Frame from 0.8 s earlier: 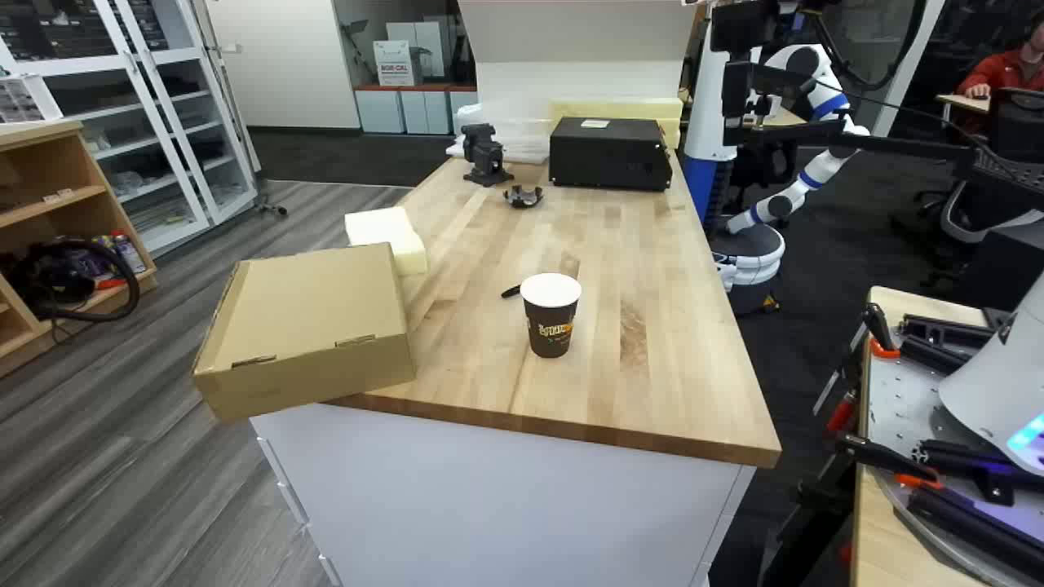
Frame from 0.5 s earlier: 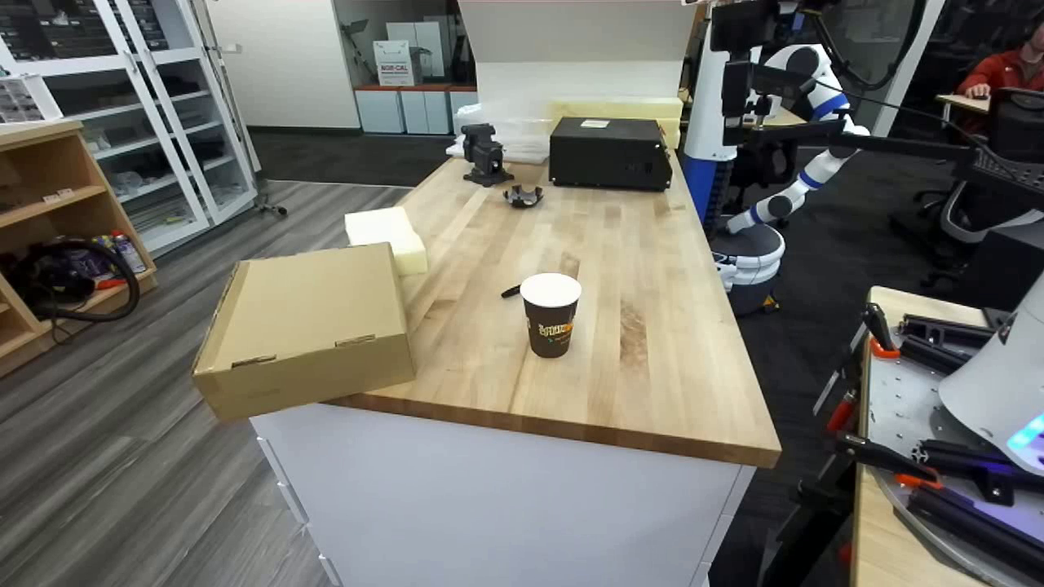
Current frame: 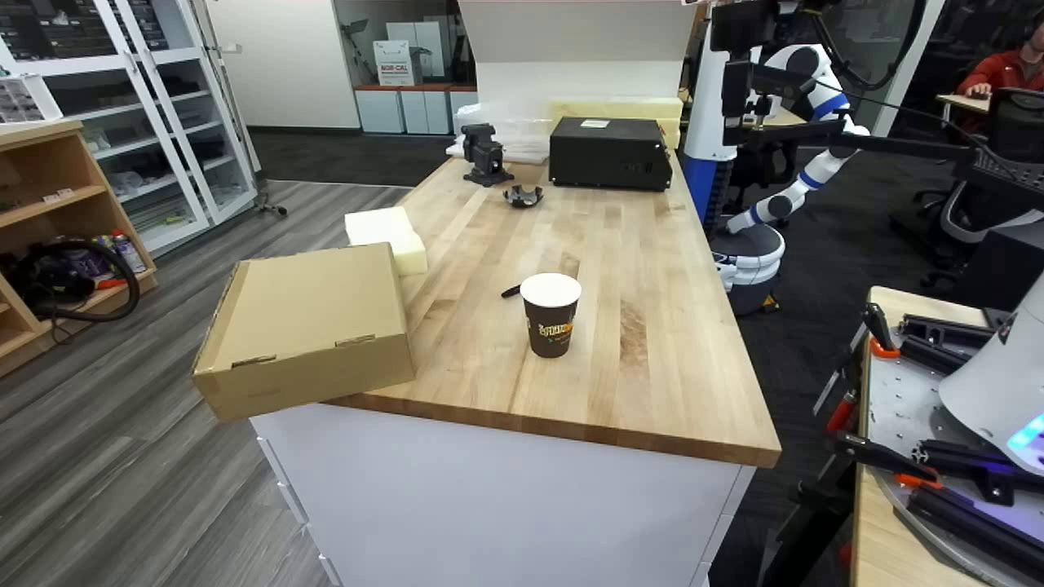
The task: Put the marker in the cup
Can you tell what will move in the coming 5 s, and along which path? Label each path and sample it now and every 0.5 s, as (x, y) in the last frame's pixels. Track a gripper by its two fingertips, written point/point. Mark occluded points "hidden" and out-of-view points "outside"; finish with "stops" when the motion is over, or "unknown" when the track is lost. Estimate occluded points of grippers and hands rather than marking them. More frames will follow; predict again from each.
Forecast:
gripper: (732, 131)/(729, 144) (732, 131)/(729, 144) (714, 103)/(715, 123) (599, 93)/(605, 118) (544, 149)/(555, 166) (550, 202)/(573, 210) (546, 213)/(574, 220) (536, 219)/(564, 228) (527, 228)/(551, 243) (537, 263)/(558, 279) (539, 272)/(552, 284)

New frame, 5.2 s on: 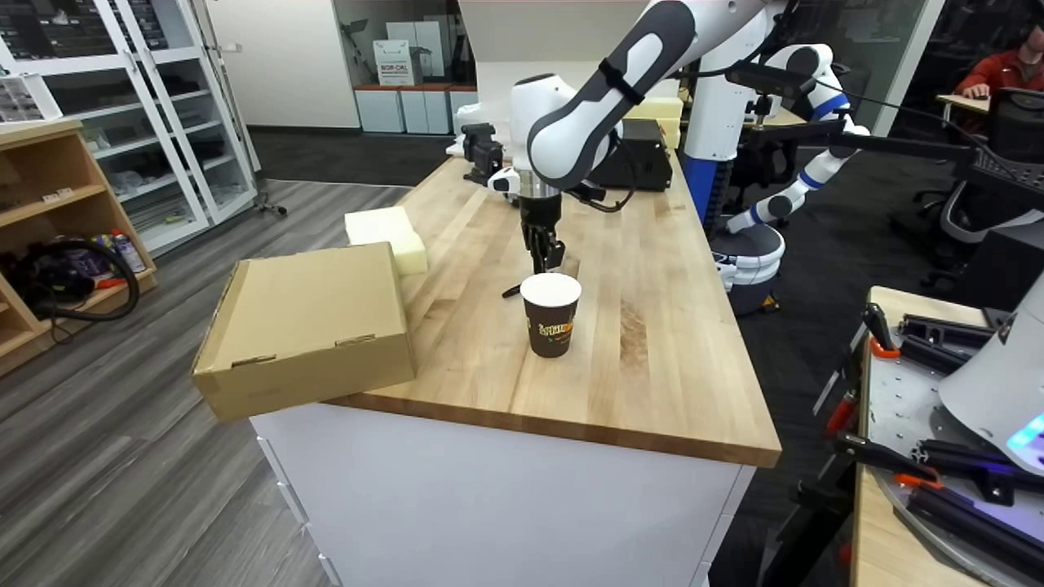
black and grey marker: (527, 285) (520, 274) (518, 259) (518, 243) (517, 227) (518, 232) (530, 256) (546, 255) (562, 253) (576, 251) (578, 249)
gripper: (540, 272)/(549, 281) (542, 271)/(545, 274) (533, 248)/(536, 251) (534, 230)/(537, 233) (539, 217)/(542, 219) (539, 220)/(542, 222) (552, 242)/(555, 245) (563, 241)/(567, 244) (584, 237)/(589, 240) (598, 236)/(602, 239) (601, 230)/(605, 233)

